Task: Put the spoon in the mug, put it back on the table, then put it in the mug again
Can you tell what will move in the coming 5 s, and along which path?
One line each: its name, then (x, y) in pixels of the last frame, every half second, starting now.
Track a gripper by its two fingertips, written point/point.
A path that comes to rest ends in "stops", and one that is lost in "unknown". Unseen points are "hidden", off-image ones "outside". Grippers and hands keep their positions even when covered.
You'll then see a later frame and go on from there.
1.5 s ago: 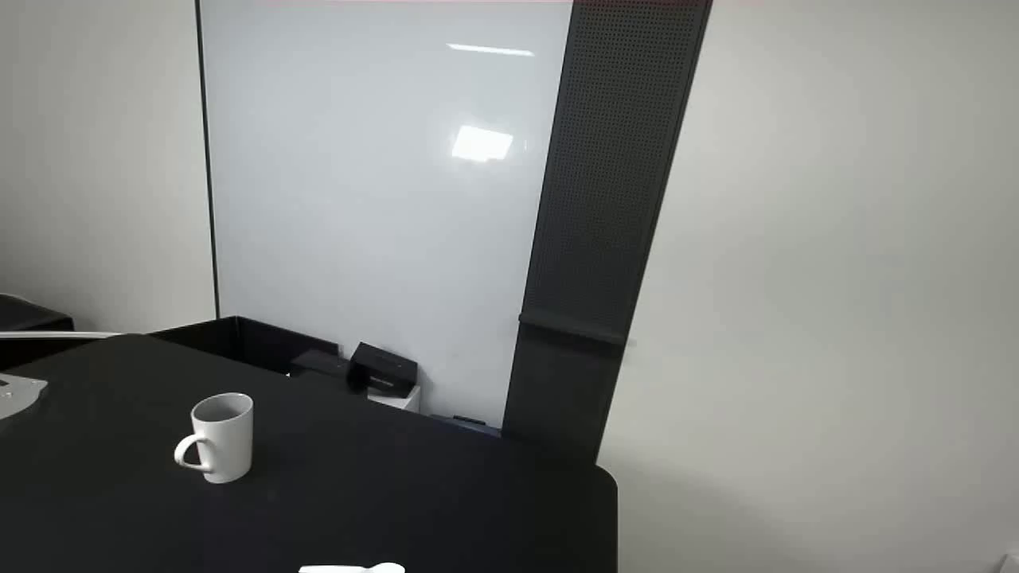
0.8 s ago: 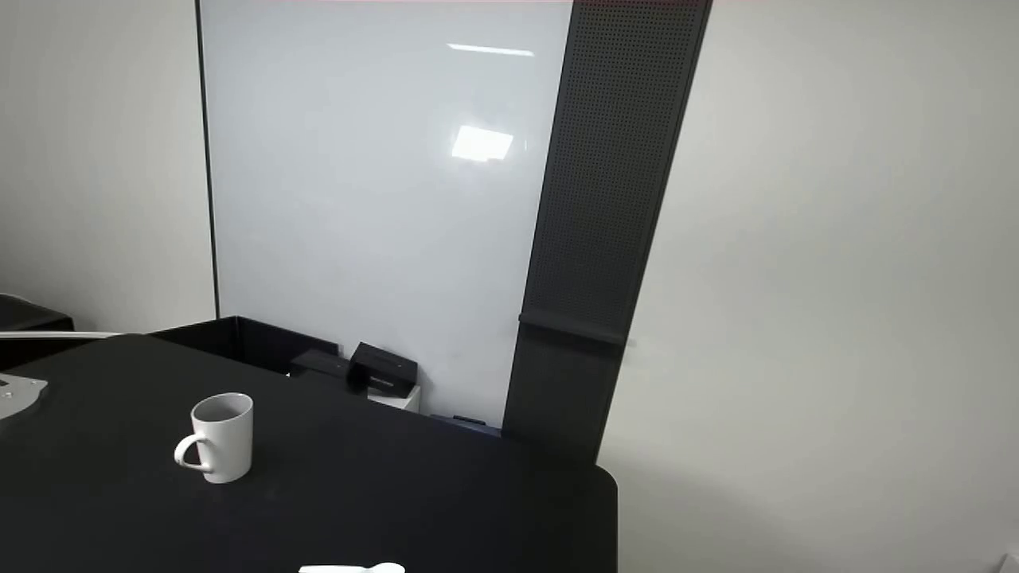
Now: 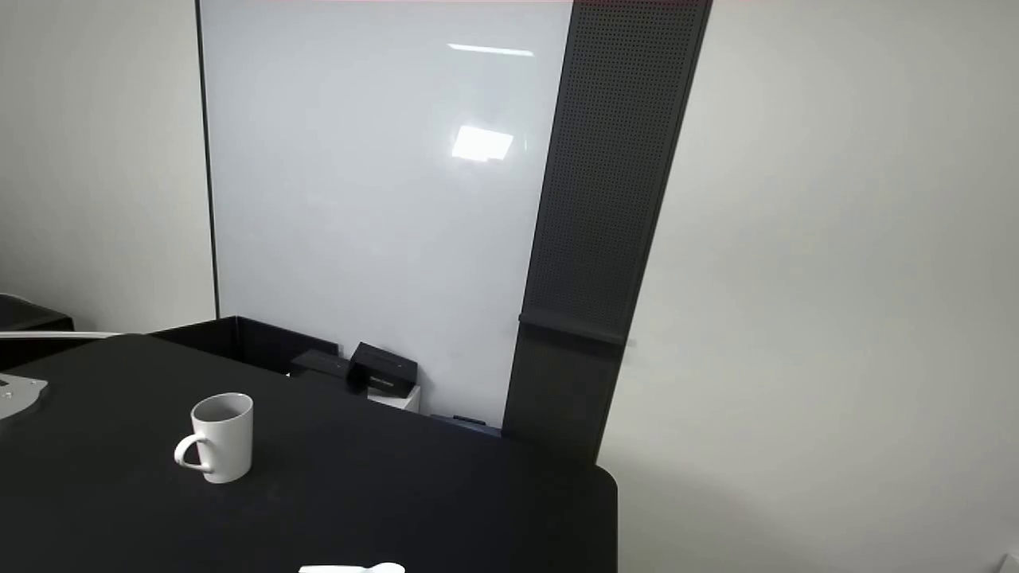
gripper: outside outside (68, 260)/outside (194, 295)/(109, 294) (264, 340)/(198, 333) (303, 375)/(259, 356) (328, 391)/(306, 362) (330, 401)/(326, 368) (330, 400)/(327, 367) (330, 401)/(327, 368) (339, 429)/(348, 394)

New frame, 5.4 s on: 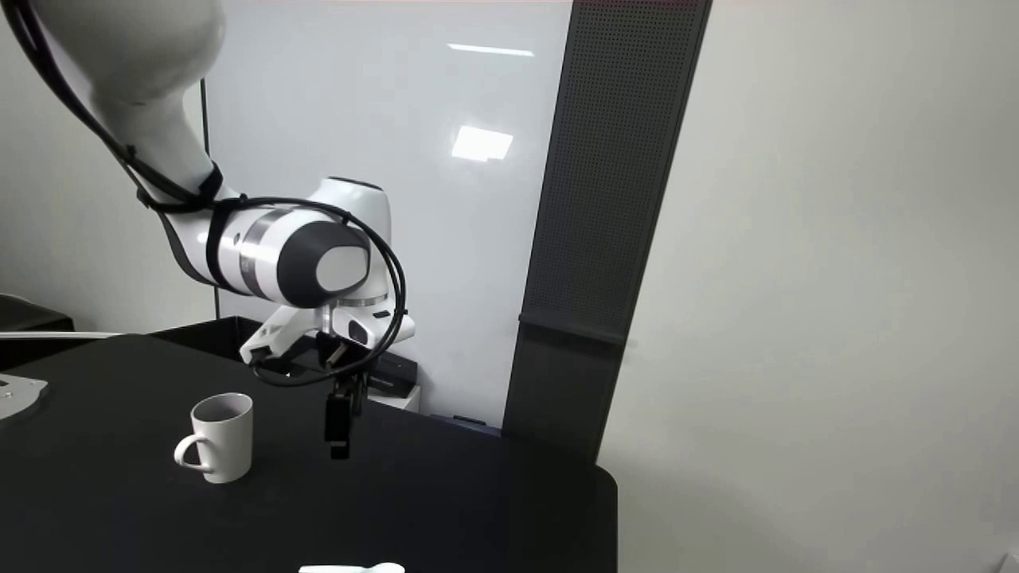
white plastic spoon: (355, 570) (355, 570) (355, 570) (355, 570) (355, 570) (355, 570) (355, 570) (355, 570) (357, 565) (360, 556) (361, 533)
gripper: (341, 456)/(353, 417) (340, 490)/(352, 447) (330, 524)/(341, 477) (324, 554)/(335, 502) outside/(330, 522) outside/(330, 523) outside/(333, 534) outside/(332, 544) outside/(328, 563) outside/(327, 569) (341, 541)/(343, 533)

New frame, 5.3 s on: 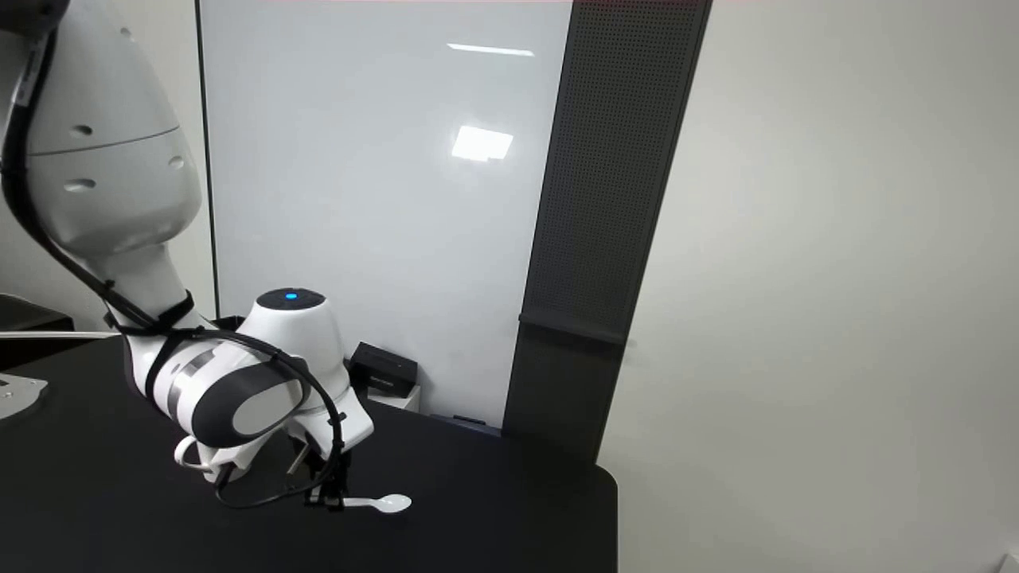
white plastic spoon: (360, 503) (334, 452) (314, 393) (271, 378) (224, 387) (208, 383) (209, 382) (211, 383) (205, 382) (201, 392) (207, 414)
gripper: (338, 508)/(340, 500) (315, 453)/(319, 446) (299, 389)/(305, 383) (253, 370)/(261, 365) (205, 377)/(213, 371) (187, 374)/(195, 368) (188, 373)/(196, 367) (193, 375)/(201, 369) (185, 372)/(193, 367) (178, 384)/(186, 378) (179, 402)/(191, 393)

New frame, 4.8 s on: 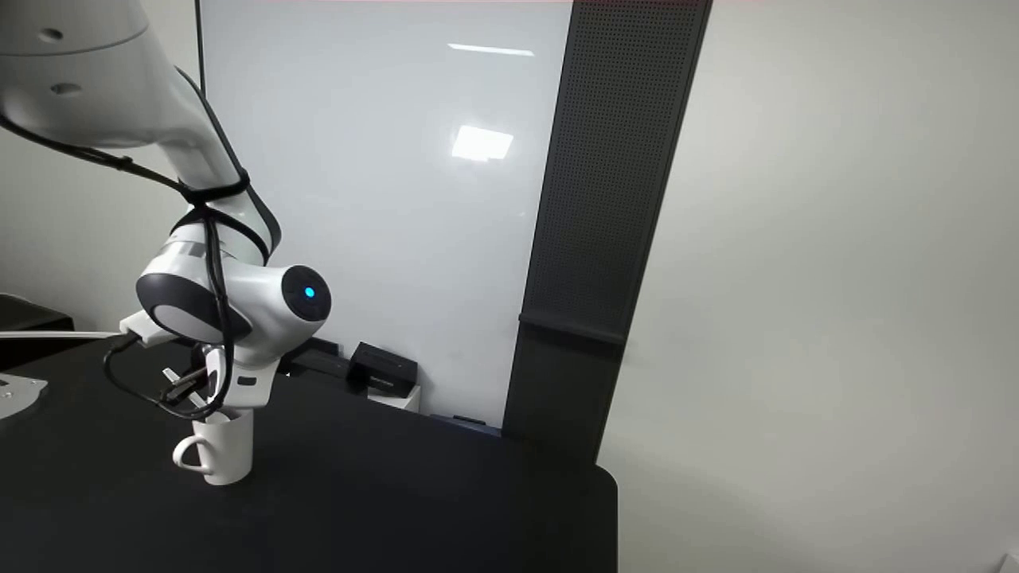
white plastic spoon: (201, 404) (217, 428) (225, 431) stops
gripper: (179, 394)/(188, 388) (174, 409)/(201, 390) (182, 425)/(225, 385) (187, 440)/(222, 397) (192, 438)/(219, 397) (212, 420)/(232, 382) (226, 394)/(242, 360) (230, 386)/(246, 357) (230, 383)/(246, 357) (228, 388)/(244, 365) (227, 395)/(244, 376)

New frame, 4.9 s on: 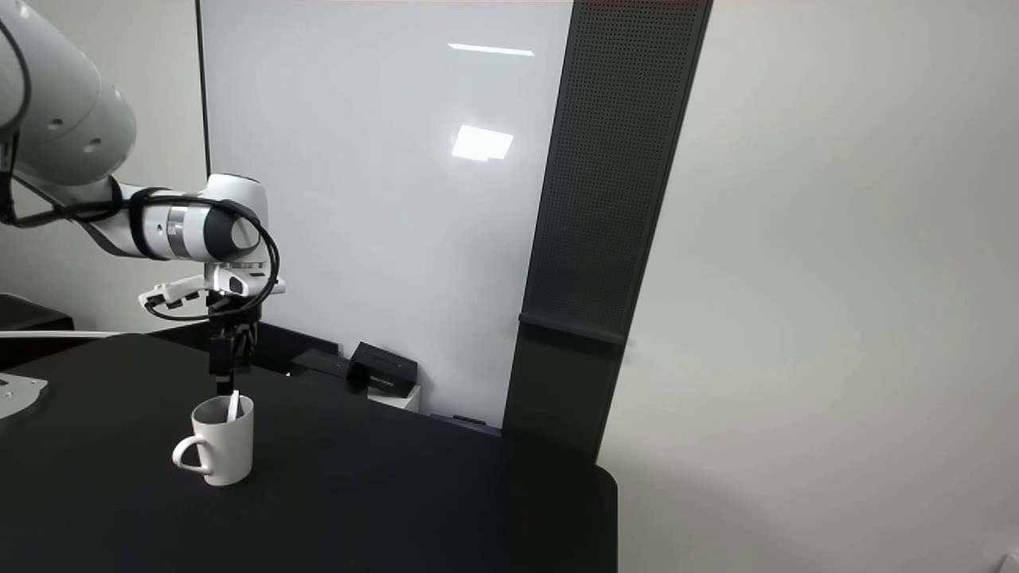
white plastic spoon: (228, 431) (228, 431) (228, 431) (228, 431) (228, 431) (231, 430) (235, 426) (241, 414) (242, 392) (238, 367) (235, 342)
gripper: (226, 394)/(243, 374) (228, 398)/(246, 381) (229, 400)/(246, 383) (224, 400)/(243, 383) (227, 401)/(243, 388) (234, 397)/(240, 392) (239, 392)/(239, 392) (244, 379)/(244, 378) (243, 363)/(243, 363) (237, 331)/(238, 331) (235, 307)/(236, 307)

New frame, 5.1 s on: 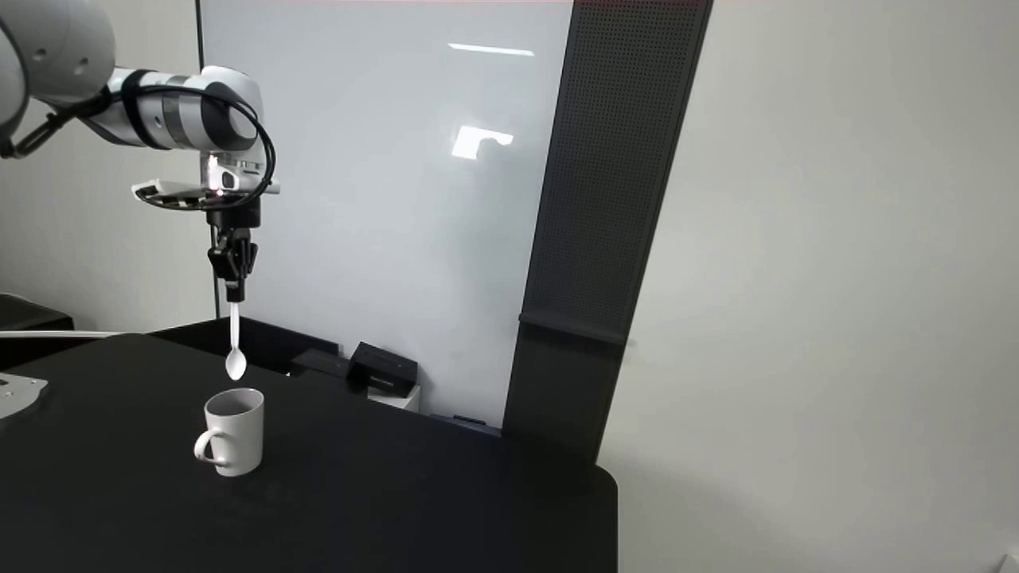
white plastic spoon: (236, 336) (246, 353) (253, 390) (264, 443) (263, 501) (256, 546) (249, 566) (256, 571) stops
gripper: (236, 302)/(237, 302) (249, 313)/(250, 313) (261, 346)/(262, 346) (279, 399)/(280, 399) (285, 455)/(286, 454) (278, 506)/(279, 505) (266, 521)/(270, 520) (295, 495)/(308, 482) (337, 470)/(333, 443) (353, 492)/(323, 466) (347, 513)/(304, 487)

